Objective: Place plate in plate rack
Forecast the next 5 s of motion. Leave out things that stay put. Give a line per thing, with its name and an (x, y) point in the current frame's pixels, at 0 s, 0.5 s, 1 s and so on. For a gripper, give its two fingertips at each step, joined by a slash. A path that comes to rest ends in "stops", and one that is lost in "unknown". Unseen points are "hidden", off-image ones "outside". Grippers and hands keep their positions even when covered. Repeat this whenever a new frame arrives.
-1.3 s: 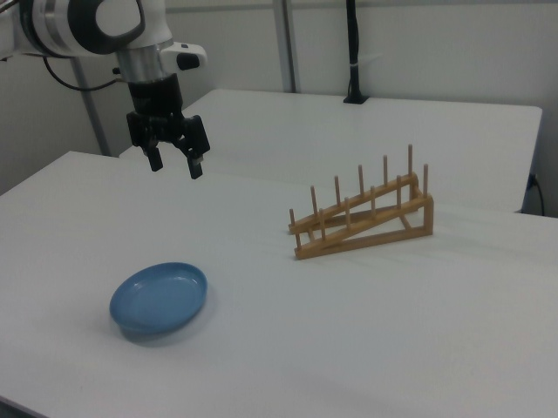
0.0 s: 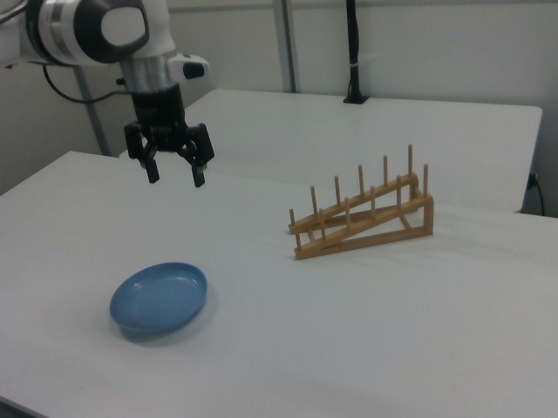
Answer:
blue plate: (159, 299) (159, 299) (159, 299) (159, 299) (158, 299) (156, 299) (170, 279) (187, 255) (214, 224) (259, 182) (302, 151)
gripper: (199, 186)/(157, 183) (207, 214)/(162, 215) (217, 250)/(175, 253) (219, 280)/(192, 282) (209, 293)/(198, 294) (209, 294)/(199, 296) (208, 288)/(205, 288) (220, 256)/(218, 256) (250, 206)/(248, 207) (296, 158)/(294, 158) (332, 131)/(330, 131)

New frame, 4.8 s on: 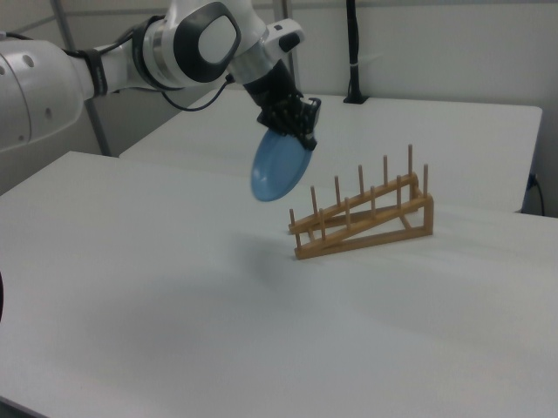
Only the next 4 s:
blue plate: (282, 161) (322, 141) (352, 133) (361, 153) (365, 167) (362, 173) (359, 179) stops
gripper: (315, 145)/(313, 145) (349, 125)/(347, 125) (373, 132)/(372, 132) (383, 153)/(381, 153) (382, 161)/(380, 161) (375, 152)/(374, 152) (378, 165)/(371, 167) (371, 147)/(344, 152) (308, 140)/(284, 133)

